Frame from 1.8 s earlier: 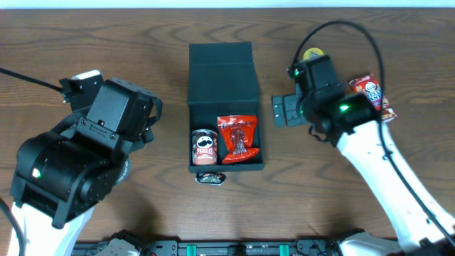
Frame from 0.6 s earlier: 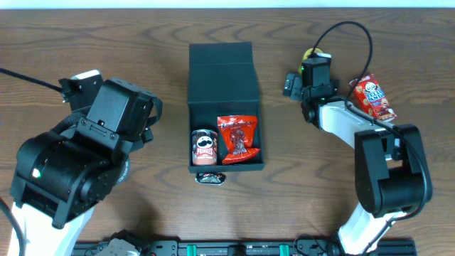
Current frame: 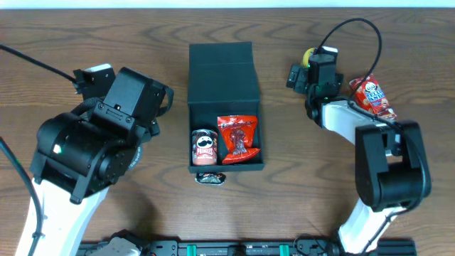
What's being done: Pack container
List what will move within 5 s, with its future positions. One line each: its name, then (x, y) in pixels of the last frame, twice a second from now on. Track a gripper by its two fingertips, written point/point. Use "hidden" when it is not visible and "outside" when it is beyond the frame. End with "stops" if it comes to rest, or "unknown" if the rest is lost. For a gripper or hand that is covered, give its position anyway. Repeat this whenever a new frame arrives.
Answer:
yellow candy bottle: (313, 64) (313, 63) (313, 63) (315, 63) (322, 62) (297, 78) (250, 103) (218, 109) (222, 99) (211, 94) (208, 100)
robot's left gripper: (83, 126)/(133, 112) (83, 126)/(133, 112) (84, 125)/(133, 111) (84, 124)/(133, 110) (84, 124)/(133, 110) (84, 125)/(133, 111) (76, 135)/(125, 117) (83, 140)/(132, 123) stops
robot's right gripper: (298, 69)/(328, 76) (300, 65)/(329, 72) (300, 58)/(330, 64) (308, 63)/(324, 66) (310, 65)/(326, 67) (302, 80)/(319, 83) (241, 102)/(255, 110) (213, 102)/(221, 119) (225, 96)/(229, 115) (204, 84)/(205, 102) (207, 92)/(209, 110)

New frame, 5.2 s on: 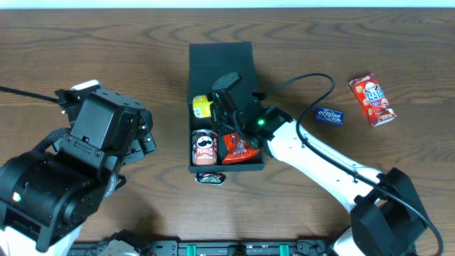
yellow candy bottle: (210, 105) (207, 113) (206, 116) stops
robot's left gripper: (85, 140)/(135, 124) (88, 141)/(137, 126) (88, 141)/(137, 126) (88, 141)/(137, 126) (88, 141)/(137, 126) (83, 139)/(133, 124) (82, 139)/(132, 123) (88, 141)/(137, 125) (91, 138)/(140, 123) (98, 131)/(147, 121) (98, 131)/(147, 121)
robot's right gripper: (209, 97)/(211, 115) (202, 105)/(205, 122) (205, 109)/(208, 125) (199, 98)/(204, 125) (190, 79)/(202, 108) (232, 76)/(266, 89) (319, 131)/(367, 130) (365, 123)/(411, 129) (371, 100)/(409, 96) (374, 116)/(409, 108) (371, 106)/(405, 98)

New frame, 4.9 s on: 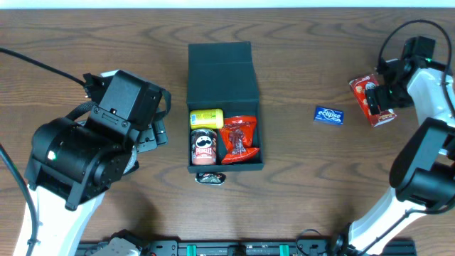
red Hello Panda packet: (373, 100) (373, 100) (373, 100) (371, 100) (371, 101) (373, 99) (384, 77) (348, 82) (299, 105) (268, 123) (243, 137)
robot's left gripper: (98, 131)/(147, 121) (99, 132)/(147, 121) (99, 131)/(147, 120) (102, 131)/(150, 120) (102, 131)/(150, 120) (102, 131)/(150, 120) (102, 131)/(150, 120) (103, 133)/(151, 123) (100, 139)/(148, 127) stops
robot's right gripper: (374, 108)/(408, 100) (362, 107)/(394, 100) (358, 106)/(389, 99) (360, 105)/(384, 99) (363, 105)/(381, 100) (368, 103)/(376, 101) (380, 88)/(386, 87) (349, 83)/(355, 85) (266, 115)/(272, 115) (238, 137)/(243, 137) (239, 139)/(244, 139)

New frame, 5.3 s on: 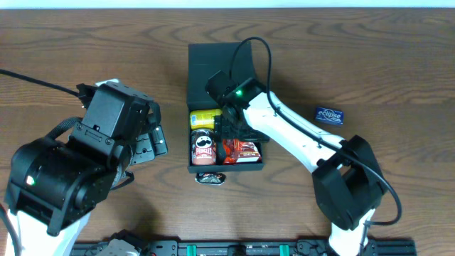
robot's left gripper: (102, 140)/(151, 129) (102, 140)/(151, 129) (102, 140)/(151, 129) (78, 149)/(129, 136) stops
robot's right gripper: (225, 138)/(256, 139) (224, 131)/(261, 129) (197, 157)/(220, 137) (219, 165)/(227, 149) (226, 167)/(233, 152) (224, 164)/(232, 153) (229, 150)/(236, 134) (221, 134)/(228, 125) (222, 132)/(229, 126) (221, 130)/(228, 123) (247, 125)/(269, 115)

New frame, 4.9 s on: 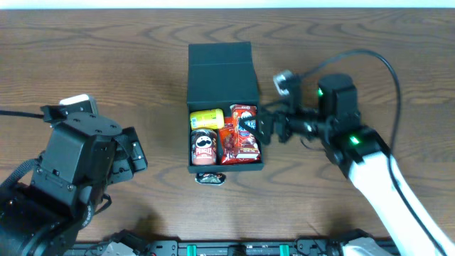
blue Eclipse gum pack: hidden (329, 115) (329, 115) (329, 115) (329, 115) (329, 115) (329, 115) (328, 119) (319, 116) (309, 112) (293, 110)
robot's left gripper: (79, 149)/(130, 136) (81, 149)/(132, 136) (82, 148)/(133, 134) (85, 143)/(136, 131) (85, 143)/(136, 131) (85, 143)/(136, 131) (85, 143)/(136, 131) (86, 143)/(136, 131) (86, 143)/(136, 131) (88, 144)/(138, 132) (81, 150)/(132, 137)
robot's right gripper: (238, 119)/(255, 107) (302, 139)/(337, 140) (327, 135)/(360, 120) (341, 129)/(364, 107) (329, 129)/(344, 105) (320, 127)/(333, 104) (322, 130)/(334, 110) (327, 124)/(332, 116) (328, 121)/(332, 115) (328, 104)/(334, 98) (291, 114)/(298, 111)

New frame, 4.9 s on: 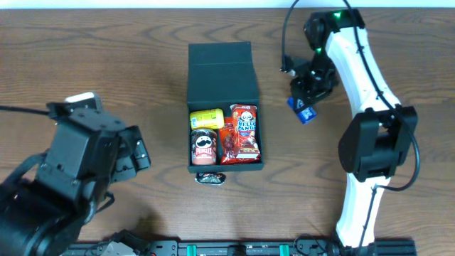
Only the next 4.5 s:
yellow candy bottle: (206, 119) (206, 119) (206, 119) (206, 119) (206, 119) (208, 119) (209, 120) (210, 119) (210, 115) (211, 111)
blue Eclipse gum pack: (301, 109) (258, 117) (228, 126) (225, 138) (224, 144) (224, 143) (223, 143) (223, 142) (223, 139) (222, 135)
small Pringles can: (204, 147) (204, 147) (204, 147) (204, 147) (204, 147) (205, 147) (206, 148) (207, 147) (206, 143) (206, 138)
robot's left gripper: (84, 147)/(134, 135) (74, 154)/(125, 139) (70, 158)/(121, 143) (70, 158)/(121, 143) (70, 158)/(121, 143) (70, 158)/(121, 143) (63, 161)/(114, 145) (62, 161)/(114, 144) (56, 160)/(109, 143) (55, 159)/(109, 143)
robot's right gripper: (299, 112)/(306, 108) (258, 113)/(266, 110) (224, 125)/(234, 123) (217, 135)/(227, 134) (219, 145)/(229, 144) (206, 144)/(240, 141) (214, 138)/(252, 129) (204, 196)/(231, 171) (199, 207)/(217, 175) (199, 206)/(216, 176)

